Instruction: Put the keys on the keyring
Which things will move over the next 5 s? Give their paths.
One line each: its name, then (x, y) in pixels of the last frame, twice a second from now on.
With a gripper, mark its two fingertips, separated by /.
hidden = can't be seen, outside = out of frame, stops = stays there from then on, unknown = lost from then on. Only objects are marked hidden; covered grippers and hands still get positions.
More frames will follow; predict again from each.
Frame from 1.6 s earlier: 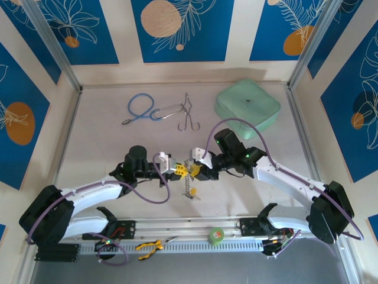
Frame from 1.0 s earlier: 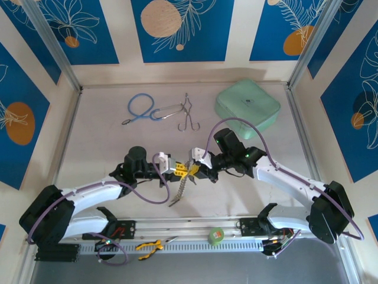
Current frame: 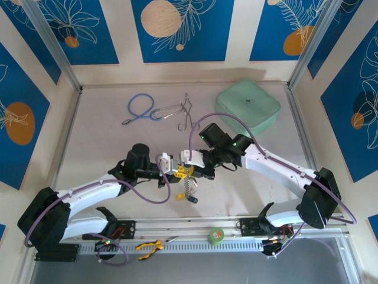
robot's right gripper: (189, 174)/(189, 174) (188, 175)/(188, 175) (193, 174)/(193, 167) (192, 176)/(193, 169) (192, 175)/(192, 171) (192, 174)/(192, 174) (192, 176)/(192, 173) (190, 175)/(190, 172) stops

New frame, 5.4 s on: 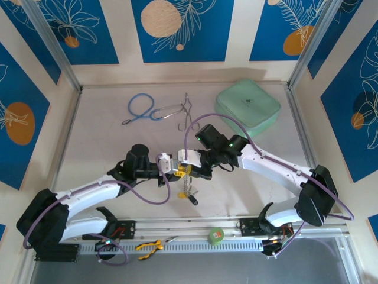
robot's right gripper: (187, 174)/(187, 174) (188, 173)/(188, 169) (189, 176)/(190, 170) (188, 171)/(188, 171) (189, 171)/(189, 171) (188, 172)/(188, 172) (193, 175)/(193, 169) (193, 172)/(193, 172) (192, 173)/(192, 168) (196, 175)/(197, 172) (192, 174)/(192, 169)

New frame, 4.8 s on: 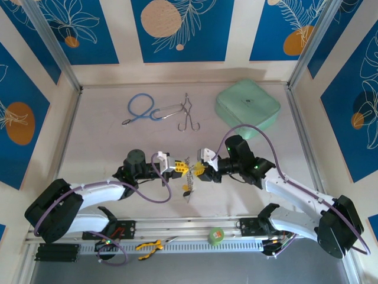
key with red tag: (192, 173) (192, 172) (191, 170) (192, 172) (192, 173) (191, 172) (192, 170) (192, 168) (191, 166) stops
robot's right gripper: (193, 174)/(193, 170) (191, 173)/(191, 169) (190, 167)/(190, 167) (188, 171)/(188, 171) (193, 173)/(193, 167) (189, 173)/(190, 170) (190, 174)/(191, 169) (192, 176)/(193, 171) (190, 176)/(190, 171) (191, 179)/(192, 170) (189, 175)/(190, 167)

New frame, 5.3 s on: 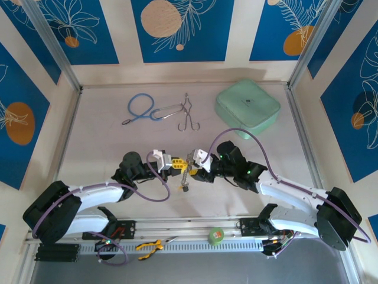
metal keyring holder with tagged keys: (187, 169) (187, 167) (186, 166) (186, 167) (186, 167) (185, 168) (187, 167) (190, 167) (195, 170) (193, 169) (190, 168)
key with red tag: (191, 163) (191, 161) (190, 160) (188, 160) (188, 161) (190, 161) (190, 160) (190, 160) (191, 161) (199, 161) (206, 161)
robot's left gripper: (187, 164)/(188, 165) (187, 162)/(187, 162) (186, 161)/(186, 161) (186, 161)/(186, 162) (186, 161)/(186, 162) (186, 163)/(187, 163) (187, 164)/(187, 164) (186, 164)/(186, 164) (176, 152)/(183, 168) (113, 132)/(136, 134) (117, 139)/(140, 140)
robot's right gripper: (188, 172)/(190, 164) (186, 174)/(189, 165) (187, 171)/(188, 165) (188, 170)/(189, 165) (189, 167)/(189, 167) (189, 170)/(189, 170) (188, 171)/(188, 171) (194, 166)/(194, 166) (197, 166)/(197, 166) (165, 158)/(165, 158) (198, 167)/(198, 167)

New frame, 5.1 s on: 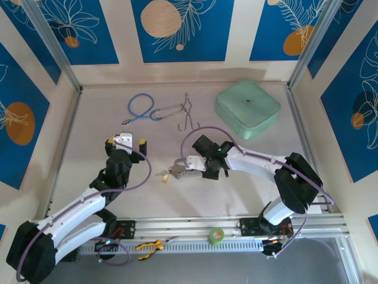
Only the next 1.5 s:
robot's left gripper: (116, 139)/(140, 140) (107, 140)/(130, 139) (103, 143)/(125, 141) (110, 137)/(131, 137)
robot's right gripper: (205, 171)/(205, 170) (223, 179)/(225, 172) (242, 144)/(249, 143) (241, 135)/(248, 134)

